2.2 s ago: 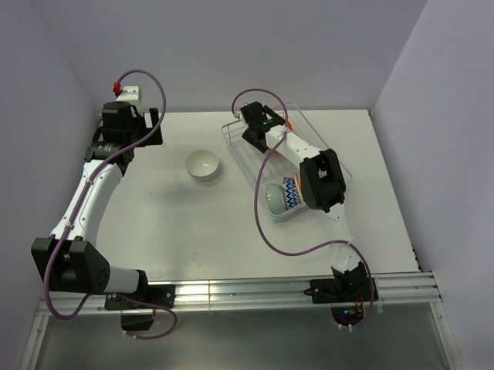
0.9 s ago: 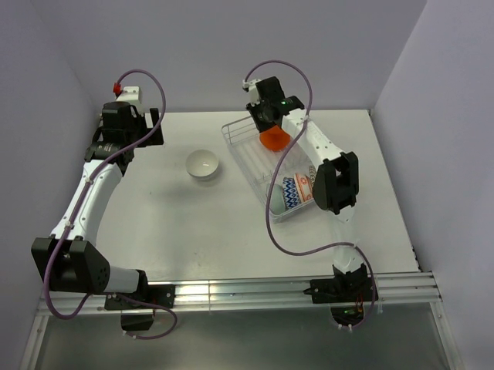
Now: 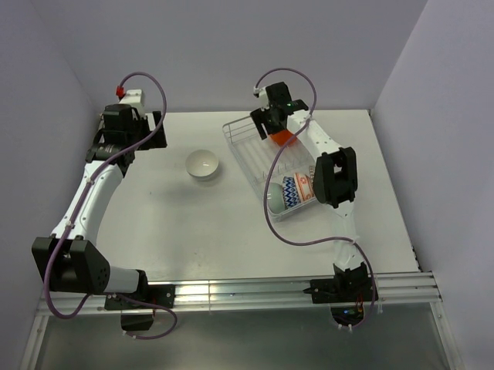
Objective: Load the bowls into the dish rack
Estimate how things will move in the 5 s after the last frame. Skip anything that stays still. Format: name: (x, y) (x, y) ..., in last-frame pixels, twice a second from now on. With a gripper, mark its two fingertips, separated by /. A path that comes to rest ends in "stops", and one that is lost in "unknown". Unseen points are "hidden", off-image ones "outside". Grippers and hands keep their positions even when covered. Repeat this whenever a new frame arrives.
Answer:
white bowl: (202, 164) (202, 164) (202, 164) (204, 154) (208, 136) (212, 121) (214, 118) (216, 115) (218, 115) (219, 117) (220, 120)
robot's left gripper: (136, 137)/(164, 135) (157, 153)/(181, 154) (179, 166)/(194, 165) (192, 170)/(195, 169) (201, 153)/(202, 152) (210, 124)/(210, 124) (215, 122)/(215, 121) (216, 119)/(217, 118) (218, 118)/(218, 117) (220, 119)/(221, 119) (220, 124)/(223, 121)
robot's right gripper: (262, 137)/(278, 129) (257, 111)/(279, 100) (266, 106)/(288, 98) (267, 132)/(287, 127) (260, 126)/(278, 125) (242, 118)/(258, 118) (225, 115)/(240, 117) (218, 116)/(235, 118) (218, 117)/(235, 118) (218, 118)/(233, 119) (219, 120)/(233, 123)

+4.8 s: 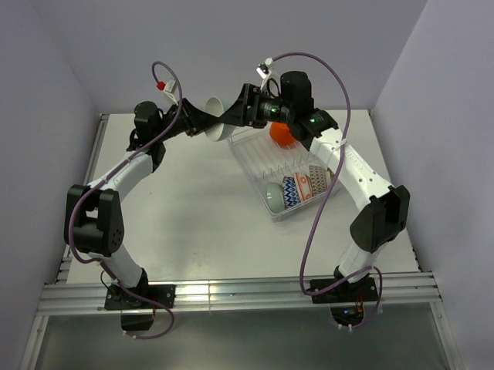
white bowl: (219, 119) (223, 122) (233, 121) (254, 128) (270, 136) (280, 144) (277, 144) (268, 141) hidden hidden (251, 141)
robot's left gripper: (220, 121)/(221, 120) (219, 127)/(223, 124) (217, 128)/(224, 123) (215, 129)/(224, 123) (213, 132)/(224, 125) (208, 133)/(220, 126) (201, 133)/(213, 126) (197, 133)/(209, 125) (195, 132)/(207, 124) (194, 134)/(206, 125) (190, 132)/(202, 124)
robot's right gripper: (219, 119)/(233, 120) (223, 117)/(236, 121) (231, 114)/(245, 120) (250, 120)/(267, 126) (260, 131)/(278, 135) (267, 141)/(286, 142) (262, 143)/(282, 139) (256, 142)/(274, 134) (251, 142)/(268, 132) (250, 143)/(267, 132) (248, 147)/(268, 134)

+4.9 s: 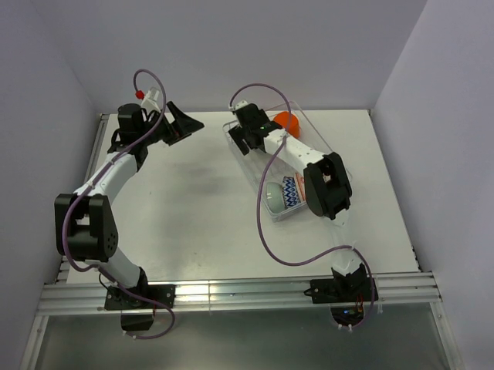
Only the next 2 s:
robot's left gripper: (190, 133)/(203, 124) (186, 130)/(199, 123) (185, 132)/(198, 125) (178, 136)/(194, 132) (157, 118)/(180, 116)
robot's right gripper: (248, 147)/(268, 134) (244, 150)/(264, 136) (241, 147)/(259, 137) (257, 139)/(265, 137) (304, 121)/(328, 120)

